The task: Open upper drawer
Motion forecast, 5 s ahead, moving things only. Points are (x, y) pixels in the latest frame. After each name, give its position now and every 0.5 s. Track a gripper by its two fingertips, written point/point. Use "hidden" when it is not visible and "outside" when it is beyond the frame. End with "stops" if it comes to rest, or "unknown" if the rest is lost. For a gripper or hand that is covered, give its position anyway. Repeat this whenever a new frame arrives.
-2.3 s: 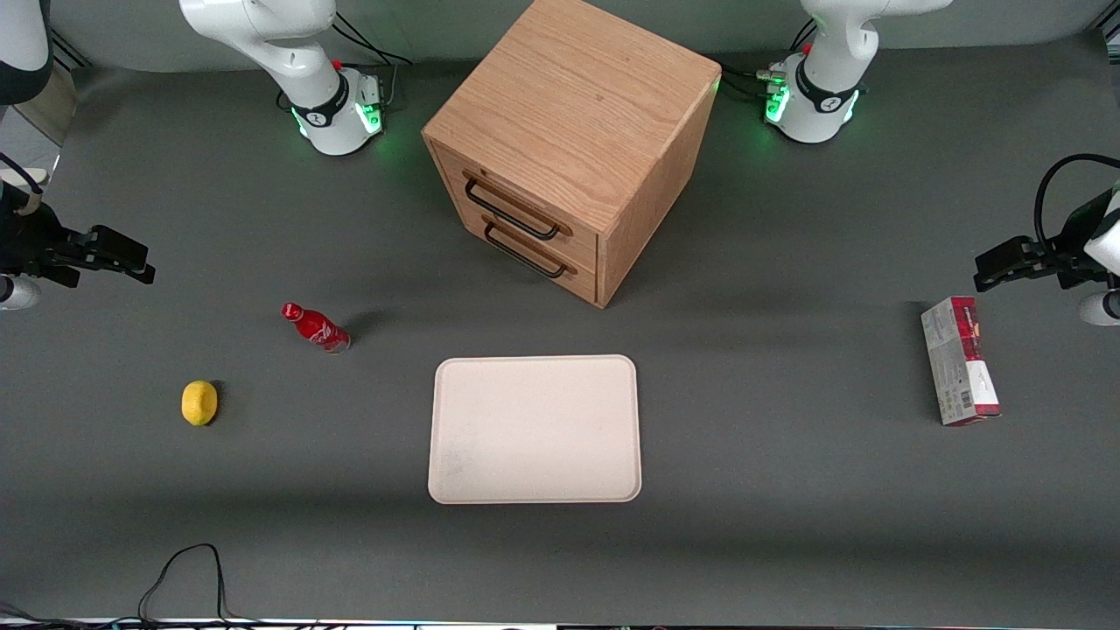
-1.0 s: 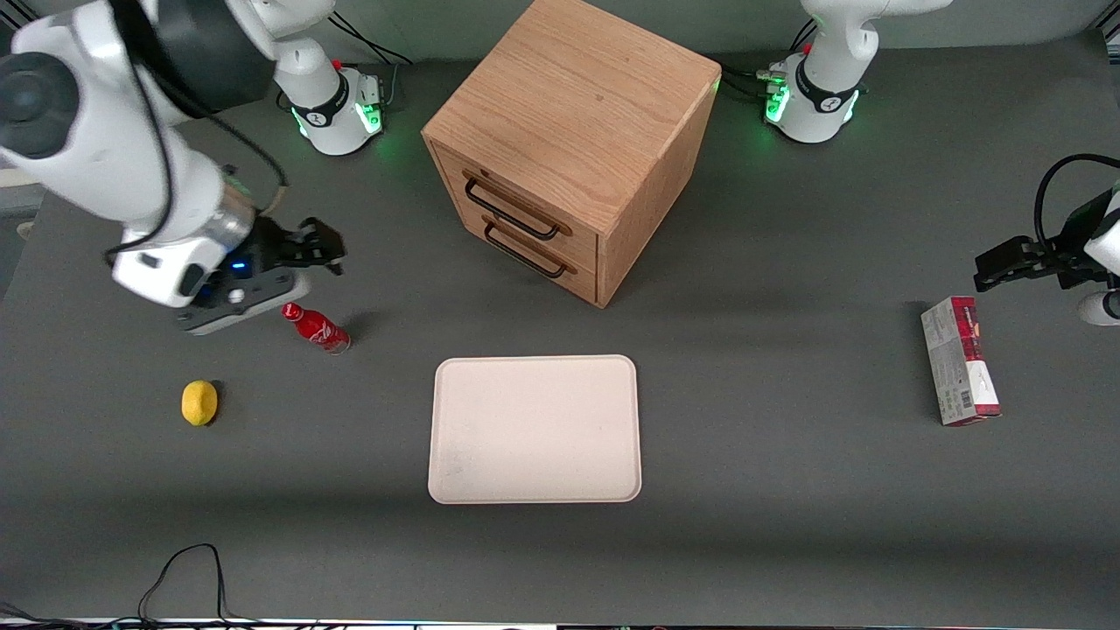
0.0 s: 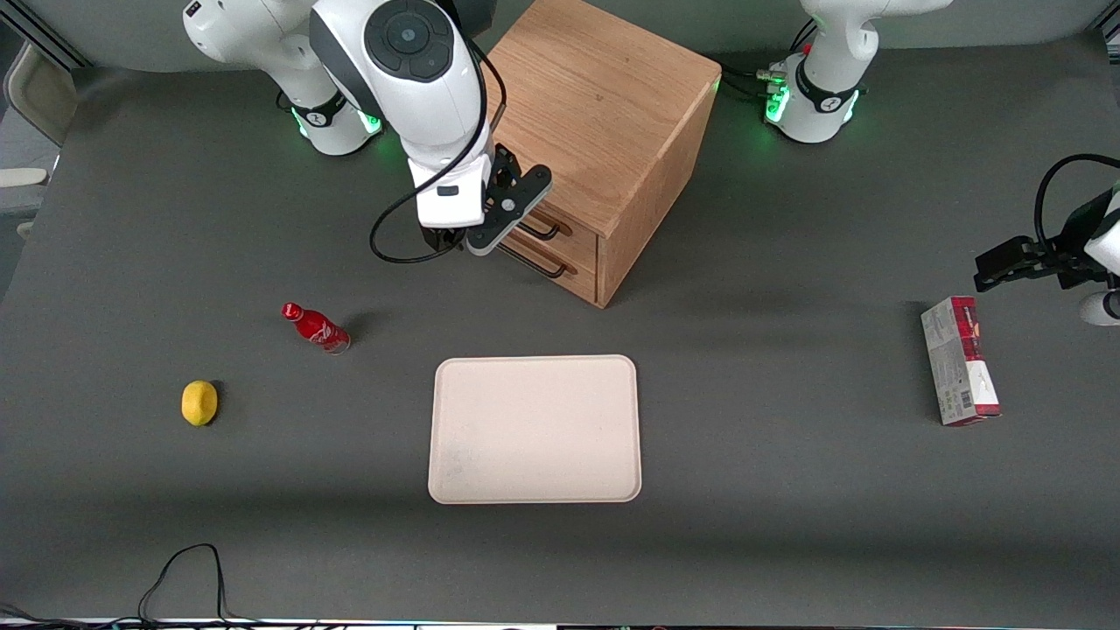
wooden upper drawer with black handle: (555, 144) (555, 144) (555, 144) (555, 144) (555, 144) (555, 144) (555, 144) (555, 144) (555, 144) (543, 160) (533, 175)
gripper: (460, 244)/(503, 201) (462, 249)/(500, 202) (467, 237)/(503, 189) (471, 246)/(504, 197) (474, 259)/(505, 214) (475, 261)/(507, 216) (481, 257)/(512, 212) (483, 265)/(512, 221) (482, 267)/(512, 223) (465, 285)/(497, 242) (453, 300)/(487, 257)

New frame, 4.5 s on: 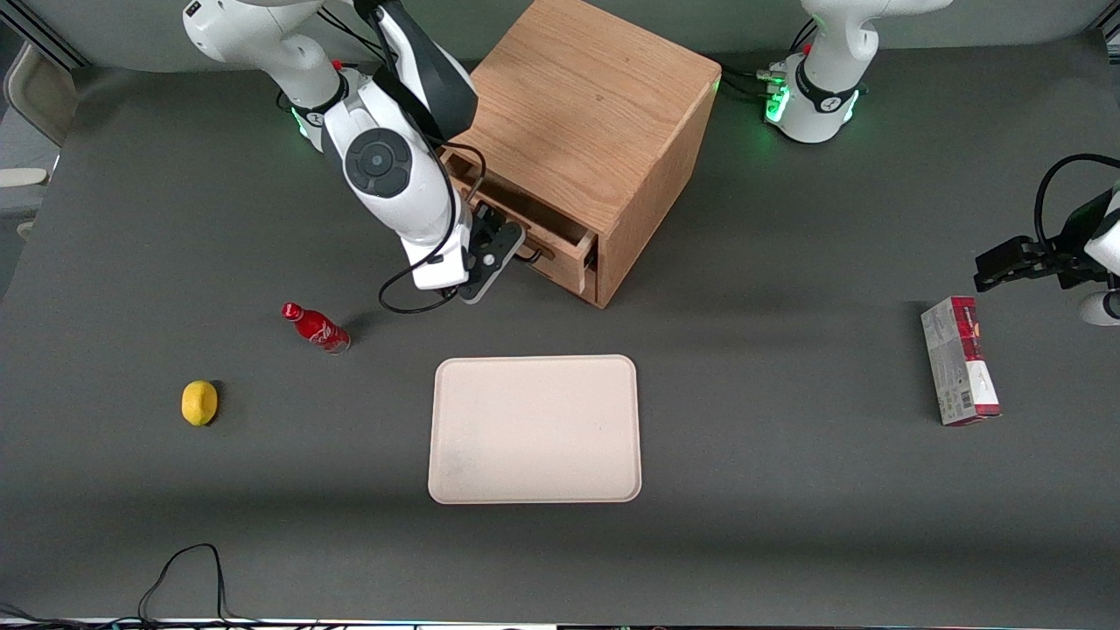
wooden upper drawer with black handle: (543, 161) (533, 175) (523, 190) (510, 209) (496, 229) (484, 247) (477, 256) stops
gripper: (465, 286)/(497, 243) (453, 301)/(487, 258) (439, 319)/(474, 276) (431, 338)/(465, 294) (412, 363)/(447, 318) (392, 382)/(429, 339) (384, 388)/(422, 345) (374, 392)/(413, 348) (347, 381)/(391, 332) (223, 342)/(285, 302) (141, 309)/(213, 290)

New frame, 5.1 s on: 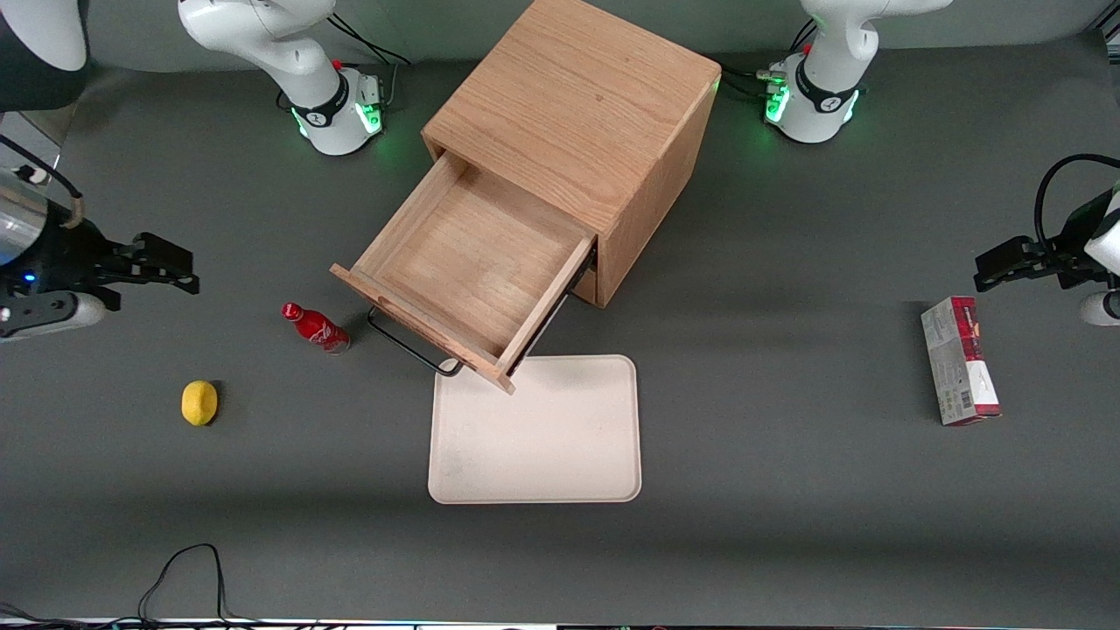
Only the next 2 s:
gripper: (125, 304)/(196, 289) (79, 286)/(149, 279) stops

